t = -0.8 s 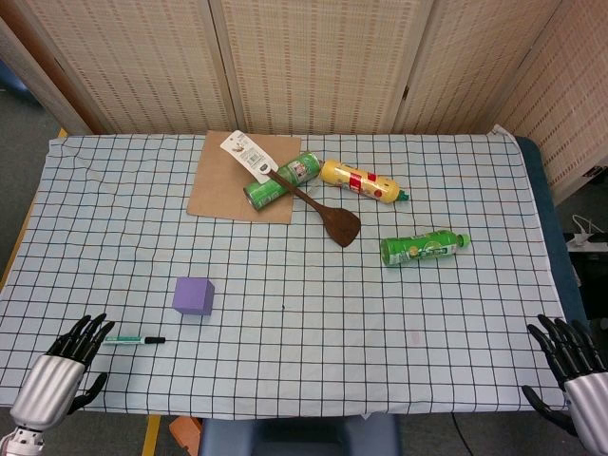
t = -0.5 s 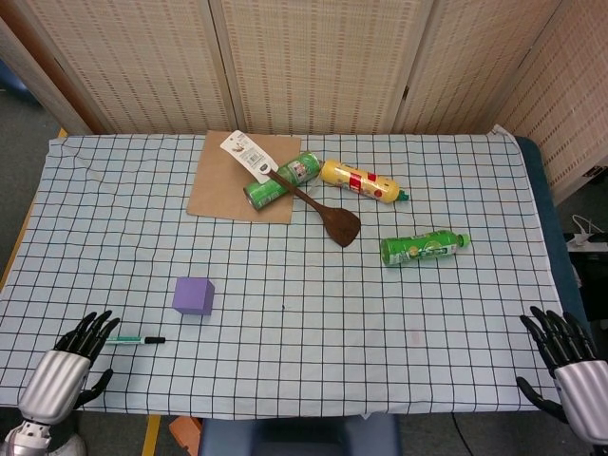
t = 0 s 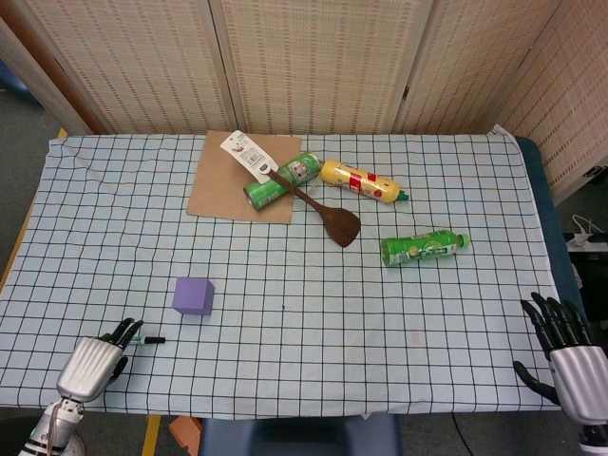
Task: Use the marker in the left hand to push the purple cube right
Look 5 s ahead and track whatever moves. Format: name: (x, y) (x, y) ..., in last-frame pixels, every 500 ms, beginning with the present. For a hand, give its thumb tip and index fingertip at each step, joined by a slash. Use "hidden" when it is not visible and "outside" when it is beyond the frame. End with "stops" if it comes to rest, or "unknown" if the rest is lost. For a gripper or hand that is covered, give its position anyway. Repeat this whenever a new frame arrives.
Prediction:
purple cube: (194, 295) (194, 295) (194, 295) (194, 295) (194, 295) (194, 295) (200, 295) (223, 297) (260, 304) (293, 309) (322, 312)
green marker with black cap: (133, 340) (133, 340) (132, 340) (129, 336) (120, 315) (127, 297) (147, 291) (175, 290) (214, 294) (247, 299) (276, 303)
left robot hand: (126, 358)/(143, 321) (131, 350)/(143, 326) (127, 347)/(137, 326) (123, 342)/(131, 323) (114, 322)/(121, 303) (121, 305)/(129, 286) (143, 298)/(152, 279) (173, 296)/(182, 278) (211, 301)/(221, 283) (245, 305)/(255, 289) (274, 310)/(285, 294)

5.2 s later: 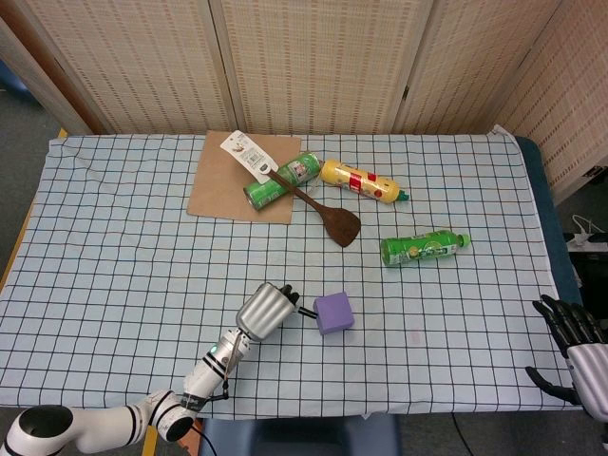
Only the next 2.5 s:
purple cube: (333, 313) (354, 310) (361, 311) stops
green marker with black cap: (288, 305) (309, 303) (302, 303) (230, 314) (177, 318) (177, 315)
left robot hand: (286, 312)/(297, 295) (308, 310)/(319, 294) (301, 310)/(312, 294) (228, 321)/(237, 304) (176, 326)/(183, 306) (176, 327)/(183, 304)
right robot hand: (528, 369)/(534, 302) (533, 365)/(541, 299) (532, 366)/(540, 300) (522, 363)/(526, 299) (516, 359)/(519, 296) (517, 358)/(522, 294)

